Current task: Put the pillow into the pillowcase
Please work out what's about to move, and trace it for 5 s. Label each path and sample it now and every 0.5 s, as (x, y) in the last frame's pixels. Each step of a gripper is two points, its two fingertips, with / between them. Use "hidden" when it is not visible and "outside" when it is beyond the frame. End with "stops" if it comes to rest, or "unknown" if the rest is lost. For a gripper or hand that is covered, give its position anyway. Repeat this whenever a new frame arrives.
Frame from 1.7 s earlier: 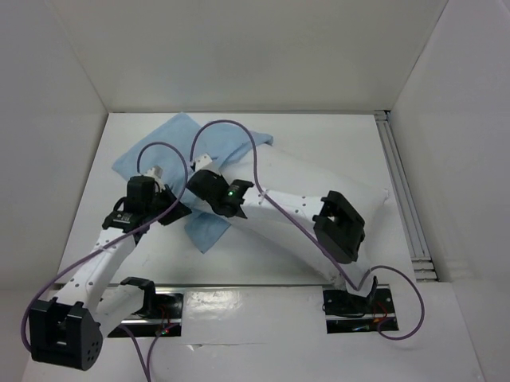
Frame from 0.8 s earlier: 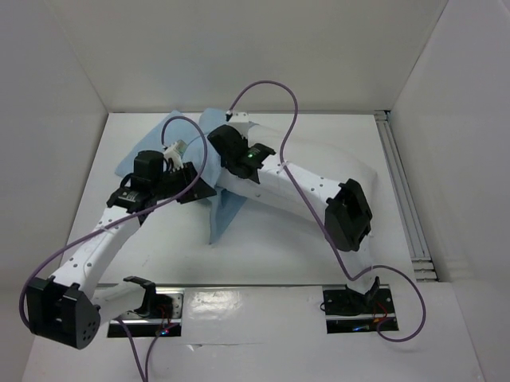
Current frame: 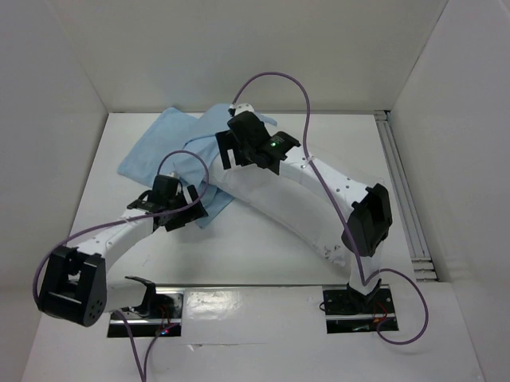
white pillow: (293, 186) (293, 186) (291, 170) (287, 155) (280, 155) (273, 157) (267, 158) (261, 157) (256, 155) (240, 192) (239, 200)
light blue pillowcase: (183, 154) (183, 154) (182, 149) (178, 161) (177, 178) (180, 188) (183, 196) (175, 186) (170, 180) (165, 168) (163, 162)
robot's left gripper: (185, 223)/(206, 214) (193, 209)/(208, 202) (216, 198)/(216, 198) (245, 158)/(245, 158) (235, 214)/(250, 210) (212, 167)/(221, 166) (167, 157)/(191, 148) (199, 148)/(199, 148) (224, 126)/(224, 126) (209, 140)/(233, 139) (210, 123)/(233, 125)
robot's right gripper: (226, 160)/(252, 153) (242, 174)/(268, 162) (249, 169)/(250, 169) (278, 110)/(278, 110) (238, 167)/(248, 168) (248, 144)/(276, 146) (328, 123)/(353, 134) (319, 155)/(319, 155) (305, 130)/(305, 130) (268, 225)/(289, 223) (289, 196)/(316, 202)

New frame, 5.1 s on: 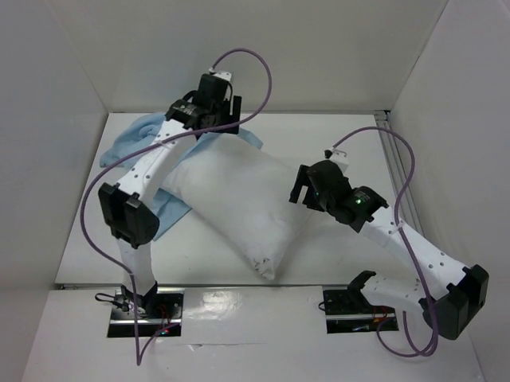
white pillow: (239, 201) (239, 201) (239, 201) (239, 201) (251, 195) (269, 199) (275, 196) (277, 196) (277, 196) (277, 199) (278, 162)
light blue pillowcase: (163, 162) (163, 157) (163, 155) (163, 155) (184, 158) (200, 163) (196, 162) (192, 162) (191, 162) (191, 162) (189, 135)
robot's left gripper: (213, 124)/(235, 127) (225, 132)/(227, 133) (209, 116)/(233, 119) (224, 134)/(224, 134) (247, 139)/(247, 139) (278, 160)/(285, 160) (198, 119)/(224, 116) (163, 214)/(185, 203) (175, 243)/(194, 229) (193, 231)/(193, 231) (211, 179)/(211, 179)
robot's right gripper: (293, 193)/(319, 200) (304, 191)/(325, 204) (300, 191)/(321, 203) (296, 191)/(315, 202) (288, 185)/(288, 185) (314, 182)/(314, 182) (306, 146)/(337, 152) (240, 165)/(269, 154) (229, 184)/(255, 169) (226, 198)/(249, 180) (236, 127)/(236, 127)

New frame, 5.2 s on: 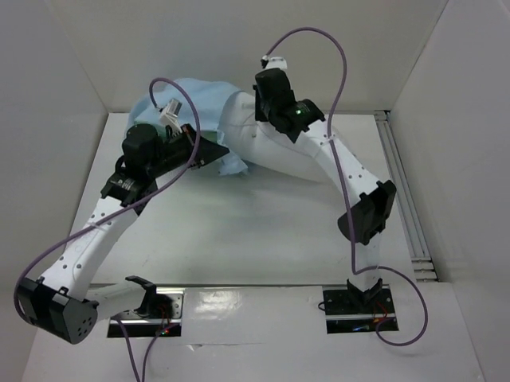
white pillow: (279, 139) (262, 169) (261, 168) (261, 168) (260, 168) (255, 144) (244, 163) (235, 193) (234, 193) (234, 192) (231, 187)
light blue pillowcase: (187, 119) (163, 164) (163, 167) (163, 167) (162, 167) (176, 161) (169, 180) (156, 201) stops
robot's left gripper: (228, 149)/(228, 149) (225, 223)/(236, 217) (220, 193)/(221, 193) (184, 205)/(205, 201) (191, 209)/(194, 209) (220, 173)/(220, 173) (246, 180)/(246, 180) (238, 167)/(255, 168) (204, 130)/(224, 126) (203, 146)/(203, 146) (198, 137)/(198, 137)
robot's right gripper: (260, 109)/(260, 109) (221, 173)/(221, 173) (232, 152)/(255, 152) (310, 157)/(334, 167) (296, 178)/(316, 187) (290, 159)/(290, 160) (268, 163)/(268, 163) (270, 210)/(271, 210) (274, 196)/(298, 197) (290, 184)/(313, 191) (273, 176)/(285, 180)

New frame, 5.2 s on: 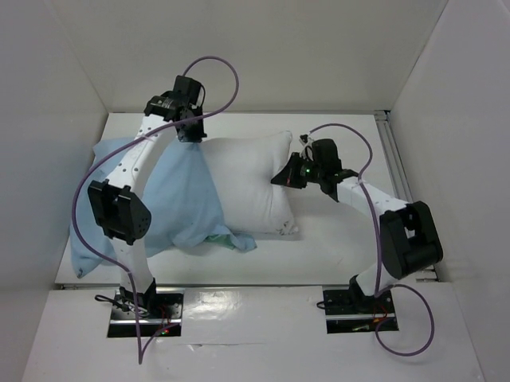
white pillow: (229, 186) (237, 202) (239, 203) (240, 203) (240, 203) (237, 197) (240, 190) (241, 201) (241, 204) (241, 203) (249, 197)
light blue pillowcase: (153, 199) (156, 204) (157, 205) (158, 205) (158, 205) (158, 203) (161, 203) (160, 202) (159, 202) (163, 201) (193, 174)
robot's left gripper: (200, 141)/(200, 141) (187, 149)/(210, 148) (194, 151)/(215, 150) (209, 150)/(230, 151) (206, 151)/(206, 151) (231, 147)/(231, 147) (240, 126)/(252, 126) (202, 150)/(229, 151) (208, 159)/(214, 159) (217, 156)/(217, 156) (279, 140)/(279, 140)
robot's right gripper: (272, 181)/(272, 181) (287, 202)/(287, 202) (291, 204)/(291, 204) (290, 204)/(290, 204) (290, 204)/(290, 204) (288, 198)/(288, 198) (286, 170)/(286, 170) (292, 203)/(292, 203) (292, 202)/(292, 202) (292, 201)/(292, 201) (288, 161)/(288, 161)

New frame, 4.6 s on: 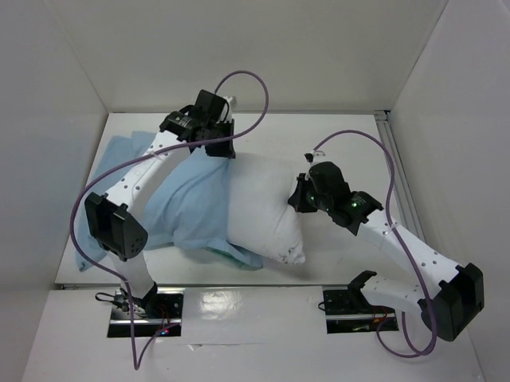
white pillow: (241, 203) (252, 196) (264, 187) (274, 181) (274, 181) (274, 180) (273, 171) (267, 143) (257, 163) (247, 185) (243, 193)
light blue pillowcase: (164, 201) (202, 166) (228, 143) (233, 139) (233, 138) (233, 138) (227, 138) (208, 138) (190, 155) (172, 173) (164, 179)
robot's left gripper: (235, 156)/(235, 156) (289, 144)/(289, 144) (287, 159)/(308, 161) (196, 154)/(220, 151) (218, 218)/(237, 214) (236, 210)/(241, 209) (243, 197)/(243, 197) (249, 166)/(249, 166) (228, 213)/(241, 213) (230, 161)/(241, 161) (235, 139)/(251, 140)
robot's right gripper: (290, 201)/(290, 201) (289, 168)/(289, 168) (280, 208)/(293, 210) (287, 146)/(317, 147) (273, 187)/(301, 182) (272, 207)/(299, 203) (271, 184)/(271, 184) (270, 135)/(270, 135) (264, 198)/(264, 198) (251, 218)/(271, 214) (292, 181)/(317, 190)

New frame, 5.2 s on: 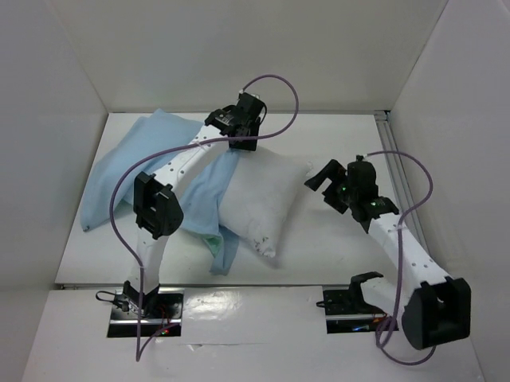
white pillow: (243, 193) (238, 192) (247, 157) (241, 178) (243, 192) (240, 193) (232, 195) (231, 196) (231, 196) (229, 190) (223, 174)
light blue pillowcase: (163, 179) (161, 179) (176, 166) (170, 153) (167, 179) (165, 195) (160, 192) (159, 191) (159, 191) (159, 188) (156, 180)
robot's left gripper: (235, 144)/(249, 146) (236, 145)/(236, 145) (256, 132)/(256, 132) (289, 137)/(289, 137) (306, 163)/(310, 163) (276, 140)/(297, 142) (231, 133)/(231, 133) (209, 223)/(225, 222) (221, 242)/(240, 237) (231, 239)/(231, 239) (259, 155)/(259, 155)
robot's right gripper: (305, 183)/(323, 198) (272, 195)/(285, 205) (272, 155)/(272, 155) (269, 170)/(269, 170) (268, 194)/(268, 194) (275, 181)/(280, 184) (275, 177)/(294, 180) (260, 223)/(283, 212) (263, 221)/(286, 211) (261, 221)/(274, 217) (262, 134)/(262, 134)

